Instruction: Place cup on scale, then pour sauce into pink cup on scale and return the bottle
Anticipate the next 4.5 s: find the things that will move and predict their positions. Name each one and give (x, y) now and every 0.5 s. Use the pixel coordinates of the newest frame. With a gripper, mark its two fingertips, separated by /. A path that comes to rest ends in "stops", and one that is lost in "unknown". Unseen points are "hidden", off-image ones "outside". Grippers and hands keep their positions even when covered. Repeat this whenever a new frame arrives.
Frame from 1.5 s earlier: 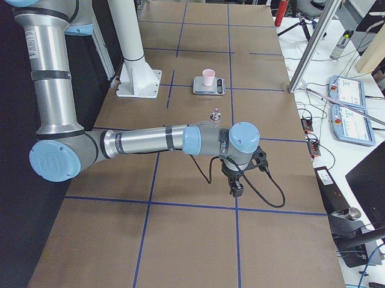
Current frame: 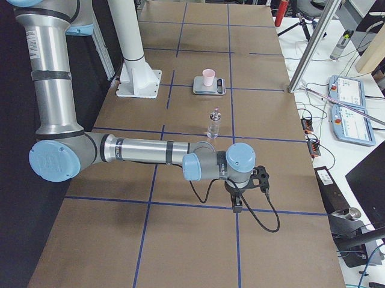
robot's right gripper: (232, 186)/(235, 207) (231, 176)/(233, 197) (229, 174)/(231, 195) stops

